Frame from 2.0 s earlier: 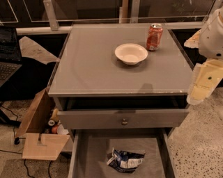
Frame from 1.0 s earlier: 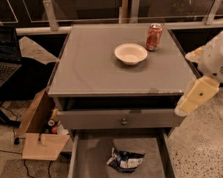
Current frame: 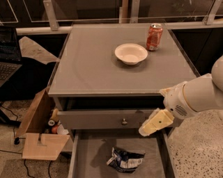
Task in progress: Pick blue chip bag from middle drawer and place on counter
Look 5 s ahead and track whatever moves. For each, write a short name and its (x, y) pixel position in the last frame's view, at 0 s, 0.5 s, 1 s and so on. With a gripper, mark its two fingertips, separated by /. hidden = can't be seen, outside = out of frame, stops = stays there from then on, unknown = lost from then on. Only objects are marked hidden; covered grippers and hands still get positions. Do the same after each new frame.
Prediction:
robot gripper with yellow fingers: (141, 132)/(161, 91) (140, 136)/(158, 96) (136, 155)/(155, 116) (134, 171)/(153, 135) (131, 175)/(149, 147) (129, 177)/(145, 153) (125, 176)/(140, 151) (124, 173)/(138, 150) (122, 172)/(136, 150) (120, 170)/(134, 151) (118, 170)/(131, 152)

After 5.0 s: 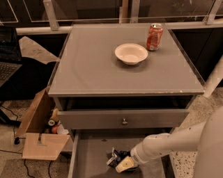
blue chip bag: (126, 161) (124, 161) (122, 161) (121, 161) (119, 160) (118, 158) (117, 157) (119, 153) (121, 140) (125, 118) (132, 90)
robot gripper with yellow fingers: (118, 170)/(131, 152) (118, 170)/(128, 154) (120, 167)/(127, 157) (122, 164)/(126, 159) (121, 162)/(126, 157) (122, 161)/(127, 154) (125, 162)/(132, 151) (128, 158)/(135, 147) (129, 147)/(138, 135) (132, 126)/(144, 114) (139, 98)/(153, 87)

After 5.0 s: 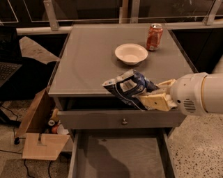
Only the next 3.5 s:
blue chip bag: (132, 90) (134, 83) (140, 65) (151, 57) (165, 54) (173, 54) (175, 55) (178, 71)
robot gripper with yellow fingers: (139, 98)/(153, 87) (140, 92)/(155, 82) (146, 74)/(160, 65) (155, 65)/(167, 58) (167, 60)/(177, 55) (175, 60)/(183, 55) (177, 60)/(185, 55) (170, 64)/(189, 55)

